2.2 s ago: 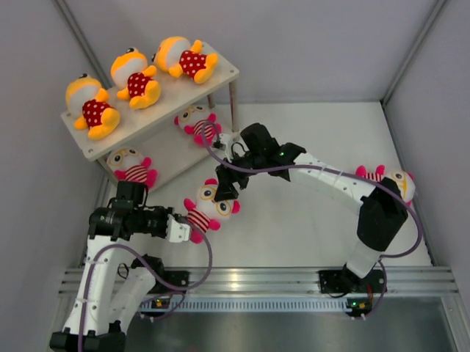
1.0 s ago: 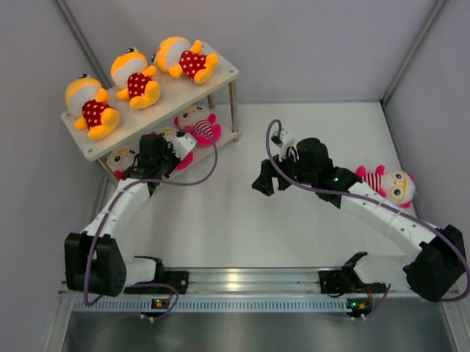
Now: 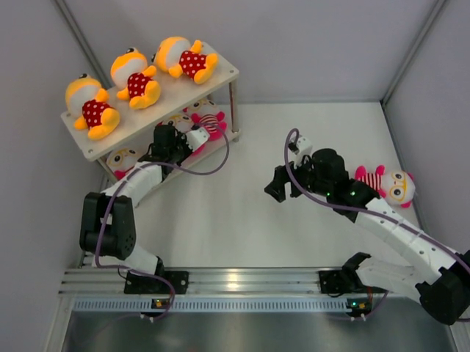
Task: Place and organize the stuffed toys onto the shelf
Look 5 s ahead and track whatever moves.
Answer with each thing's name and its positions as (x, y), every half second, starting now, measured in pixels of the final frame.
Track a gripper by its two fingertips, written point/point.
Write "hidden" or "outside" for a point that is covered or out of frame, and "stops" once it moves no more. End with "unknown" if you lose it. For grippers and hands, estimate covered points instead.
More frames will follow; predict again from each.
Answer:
pink striped plush toy: (387, 185) (387, 185) (387, 185) (387, 185) (364, 173) (302, 164) (224, 168) (206, 170) (190, 179) (172, 182) (169, 166)
robot's left gripper: (185, 149)/(186, 150) (193, 144)/(194, 145) (181, 135)/(195, 155) (180, 131)/(194, 153) (187, 156)/(197, 180) (193, 172)/(199, 200) (199, 183)/(201, 212) (199, 194)/(200, 207) (190, 188)/(190, 188) (179, 171)/(179, 171) (174, 159)/(174, 159)
robot's right gripper: (266, 188)/(284, 177) (275, 184)/(297, 177) (342, 176)/(367, 189) (382, 184)/(393, 207) (380, 189)/(381, 190) (303, 160)/(304, 160) (226, 176)/(227, 175) (212, 177)/(213, 177) (211, 182)/(225, 176) (225, 185)/(241, 179) (228, 183)/(244, 177)

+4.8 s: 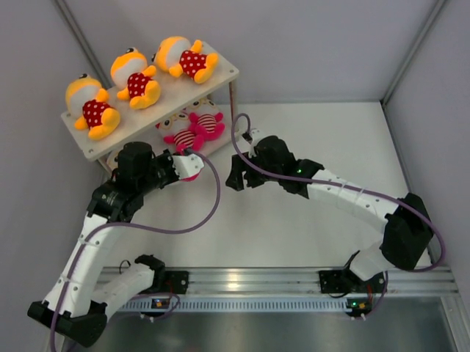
pink striped plush toy: (170, 169) (168, 161) (160, 155) (153, 149) stops
robot's left gripper: (176, 161)/(176, 161) (175, 156)/(175, 156) (172, 146)/(172, 146) (161, 139)/(161, 139) (158, 141)/(158, 141) (162, 154)/(162, 154) (158, 154)/(165, 175) (157, 149)/(169, 175) (160, 165)/(170, 183) (186, 143)/(197, 160) (180, 133)/(192, 149)
robot's right gripper: (227, 183)/(243, 177) (230, 184)/(246, 178) (234, 184)/(250, 178) (237, 185)/(253, 179) (237, 184)/(254, 179) (239, 185)/(256, 179) (239, 184)/(256, 179) (242, 185)/(259, 180) (237, 170)/(252, 167) (246, 176)/(263, 173) (249, 175)/(266, 172)

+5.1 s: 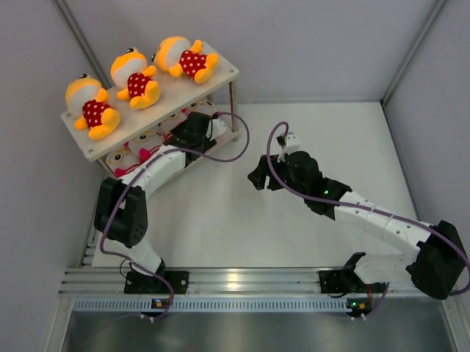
pink striped plush toy: (174, 131) (176, 131) (178, 132) (180, 132) stops
pink striped plush toy: (152, 148) (156, 150) (160, 153) (163, 155) (163, 156) (162, 156) (161, 154) (156, 149) stops
robot's left gripper: (179, 132)/(191, 147) (182, 142)/(185, 145) (192, 137)/(193, 137) (195, 135)/(201, 141) (188, 130)/(199, 141) (191, 164)/(194, 169) (182, 178)/(182, 178) (170, 172)/(170, 172) (175, 167)/(186, 182) (147, 213)/(166, 230) (124, 214)/(149, 222)
robot's right gripper: (249, 175)/(266, 172) (250, 176)/(267, 173) (252, 178)/(270, 175) (253, 178)/(271, 175) (253, 178)/(271, 175) (252, 179)/(269, 175) (251, 179)/(269, 176) (252, 178)/(270, 175) (260, 181)/(280, 178) (323, 184)/(351, 191) (351, 187)/(375, 198)

